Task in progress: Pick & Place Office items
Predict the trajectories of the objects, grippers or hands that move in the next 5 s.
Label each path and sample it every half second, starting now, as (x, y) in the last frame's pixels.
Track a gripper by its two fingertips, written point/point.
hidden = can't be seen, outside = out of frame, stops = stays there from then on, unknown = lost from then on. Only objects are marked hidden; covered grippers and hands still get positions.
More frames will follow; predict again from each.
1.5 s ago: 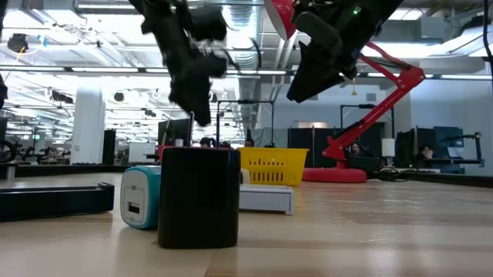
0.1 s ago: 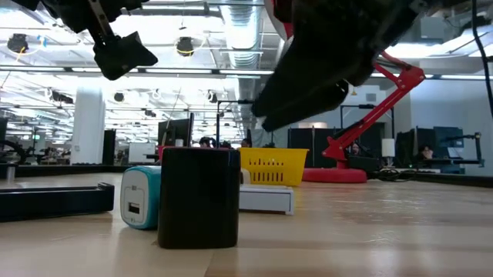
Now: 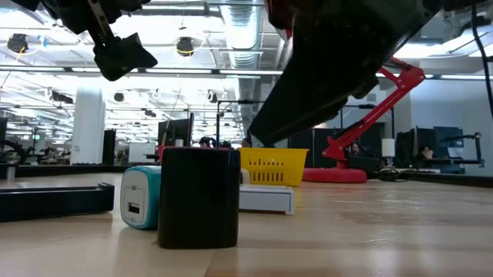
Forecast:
white flat box: (260, 199) (261, 200) (261, 200) (248, 53) hidden hidden hidden hidden hidden (194, 9) (200, 7)
robot's left gripper: (156, 64)/(140, 13) (155, 67)/(138, 17) (154, 75)/(139, 30) (187, 36)/(163, 10) outside outside outside outside outside (184, 6)/outside (194, 17)/(194, 9)
robot's right gripper: (253, 134)/(262, 142) (262, 196)/(262, 185) (270, 232)/(271, 224) (253, 50)/(252, 79) outside outside outside outside outside/(197, 11) outside/(219, 23) outside/(225, 28)

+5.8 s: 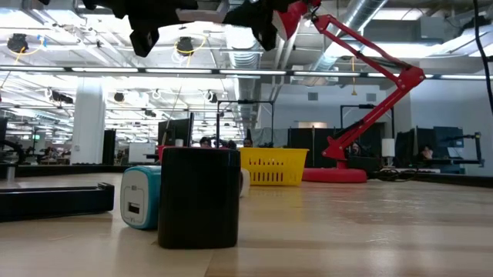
white flat box: (202, 10) (200, 17) (216, 25) (263, 92) (272, 132) (273, 147) (272, 158) (268, 165) (270, 167) stops
robot's left gripper: (196, 17)/(196, 9) (195, 22)/(195, 11) (179, 23)/outside outside (167, 14)/outside (174, 33)/(173, 4) (178, 38)/(180, 12) (179, 40)/(181, 14) (179, 39)/(181, 13) (179, 39)/(181, 14) (177, 32)/outside
robot's right gripper: (210, 2)/(213, 23) (207, 11)/(208, 18) (220, 21)/(221, 27) (265, 89)/(266, 91) (271, 129)/(273, 130) (270, 142)/(271, 143) (263, 147)/(264, 148) (261, 169)/(262, 169) (261, 170)/(263, 171) (247, 131)/(252, 135) (266, 76)/(269, 85)

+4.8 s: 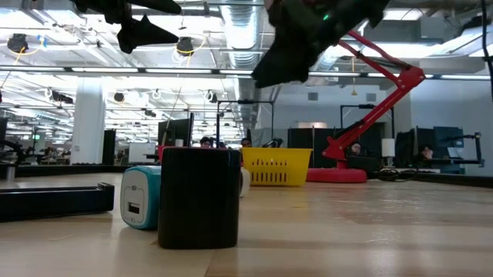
long black box: (52, 202) (52, 202) (52, 202) (53, 203) (58, 204) (85, 204) (92, 177) (118, 101) (187, 7) hidden hidden
robot's left gripper: (179, 40)/(181, 13) (127, 61)/(89, 13) (95, 114)/(42, 78) (43, 208)/outside (72, 196)/(21, 213) (116, 192)/(51, 212) (104, 202)/(50, 213) (131, 109)/(106, 102) (172, 29)/outside outside outside
robot's right gripper: (251, 79)/(255, 87) (273, 69)/(275, 81) (278, 90)/(282, 98) (290, 115)/(293, 122) (286, 114)/(290, 121) (284, 113)/(288, 120) (284, 113)/(288, 119) (259, 77)/(261, 86) outside/(241, 2) outside outside

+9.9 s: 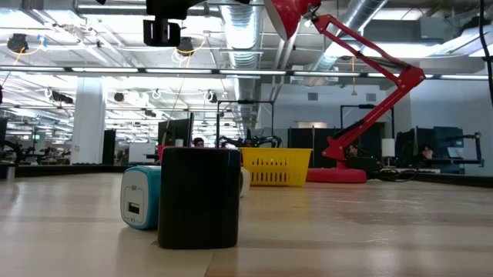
long black box: hidden hidden hidden hidden hidden (283, 91) (276, 108) (266, 135) (265, 149) (265, 152) (268, 155)
robot's left gripper: outside outside outside outside outside outside outside (216, 6)/outside (218, 11)/outside stops
robot's right gripper: outside outside outside outside outside (281, 55)/(281, 58) (280, 99)/(280, 101) (265, 131)/(266, 132) (263, 146)/(264, 147) (262, 144)/(263, 146) (268, 148)/(269, 149)

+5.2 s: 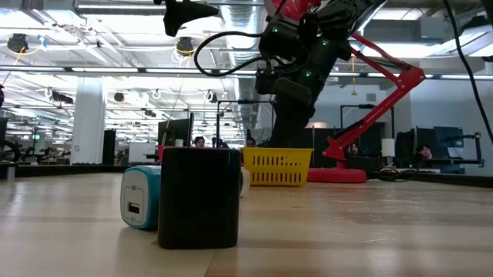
teal and white USB charger: (146, 197) (146, 197) (146, 197) (146, 197) (146, 197) (146, 197) (146, 197) (146, 197) (146, 197) (146, 197) (155, 188)
robot's left gripper: (218, 11)/outside (218, 12)/outside (218, 13)/outside (213, 24)/outside (195, 37)/(190, 3) (133, 88)/(105, 49) (165, 114)/(136, 95) (221, 116)/(213, 102) (225, 137)/(205, 125) (209, 140)/(153, 134) (198, 185)/(114, 192)
robot's right gripper: (271, 150)/(272, 151) (263, 156)/(264, 156) (264, 157)/(265, 157) (259, 107)/(265, 112) (281, 99)/(280, 105) (271, 84)/(269, 94) (272, 90)/(273, 100) (274, 91)/(276, 102) (274, 98)/(278, 108) stops

